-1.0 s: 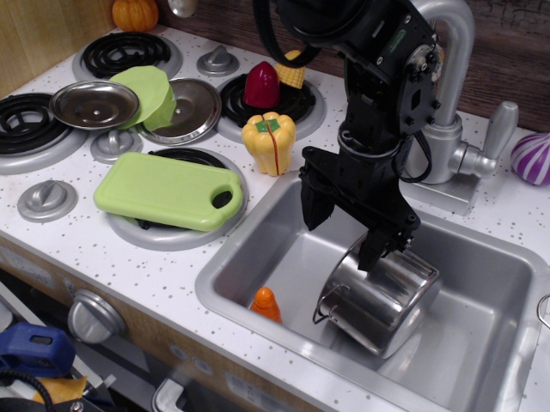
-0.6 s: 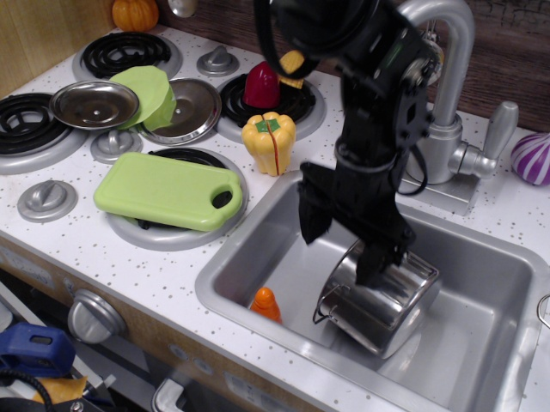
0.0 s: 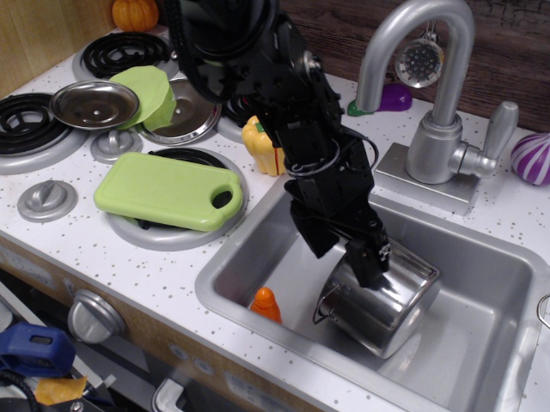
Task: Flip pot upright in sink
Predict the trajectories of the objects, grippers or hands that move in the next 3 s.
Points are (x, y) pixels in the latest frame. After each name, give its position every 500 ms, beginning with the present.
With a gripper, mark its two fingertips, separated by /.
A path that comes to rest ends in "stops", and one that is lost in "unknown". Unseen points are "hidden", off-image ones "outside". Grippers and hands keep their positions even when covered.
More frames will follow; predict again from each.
stainless steel pot: (380, 294) (381, 295) (388, 299) (399, 303) (410, 306) (379, 297) (348, 287)
black robot gripper: (319, 256)/(366, 285) (330, 257)/(377, 263) (350, 269)/(400, 269) (372, 272)/(402, 273) (394, 276)/(404, 277) (387, 276)/(397, 280) (379, 276)/(389, 283)

